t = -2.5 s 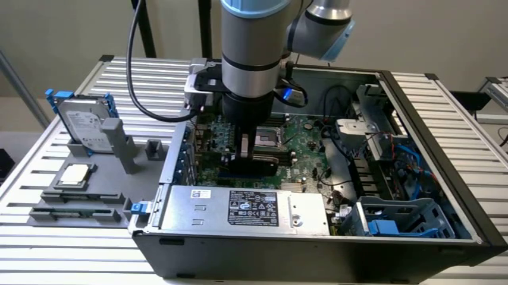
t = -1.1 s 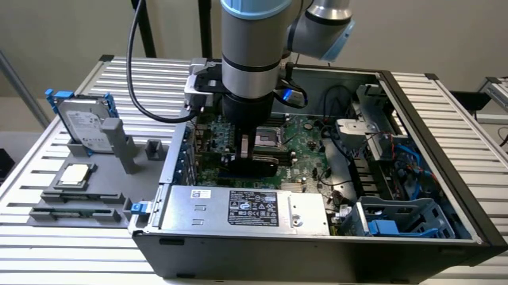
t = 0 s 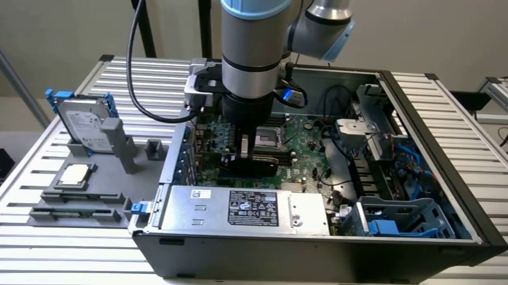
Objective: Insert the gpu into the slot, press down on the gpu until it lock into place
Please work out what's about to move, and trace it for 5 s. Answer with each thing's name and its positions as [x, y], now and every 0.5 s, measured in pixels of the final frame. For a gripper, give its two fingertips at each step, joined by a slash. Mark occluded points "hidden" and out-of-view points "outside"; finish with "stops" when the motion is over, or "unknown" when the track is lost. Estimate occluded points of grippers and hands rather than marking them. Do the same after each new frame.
gripper: [247, 154]/[247, 161] [247, 154]/[247, 161] [247, 154]/[247, 161] [247, 154]/[247, 161] [247, 153]/[247, 162] [247, 153]/[247, 162] [247, 151]/[247, 161] [248, 144]/[247, 153] [247, 140]/[247, 150] [246, 139]/[246, 149] [245, 143]/[245, 146]

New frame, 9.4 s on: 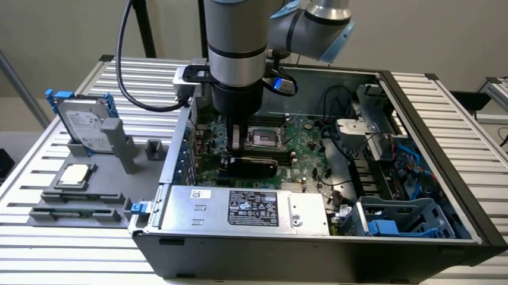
gripper: [242, 151]/[242, 151] [242, 152]/[242, 152] [242, 146]/[242, 147] [242, 144]/[242, 144] [242, 144]/[242, 144] [240, 143]/[240, 143] [233, 143]/[233, 143] [226, 142]/[226, 143] [220, 142]/[220, 143] [215, 142]/[215, 143] [214, 142]/[214, 142]

